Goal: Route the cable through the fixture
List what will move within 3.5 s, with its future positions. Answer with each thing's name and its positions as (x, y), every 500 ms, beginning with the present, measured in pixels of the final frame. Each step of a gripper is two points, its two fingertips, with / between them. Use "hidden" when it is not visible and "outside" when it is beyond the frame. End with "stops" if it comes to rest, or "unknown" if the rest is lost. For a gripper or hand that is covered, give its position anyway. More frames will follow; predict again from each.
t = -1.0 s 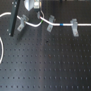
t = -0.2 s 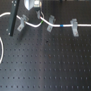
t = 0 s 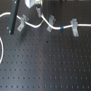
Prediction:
white cable: (41, 22) (44, 22) (44, 22) (43, 22) (43, 22) (43, 23) (43, 24) (42, 24)
robot gripper: (40, 17)/(41, 16) (48, 13)/(49, 12) (51, 14)/(51, 12) (48, 14)/(49, 13) (48, 15)/(48, 13) (48, 15)/(49, 13) (49, 16)/(49, 14) (48, 17)/(48, 16)

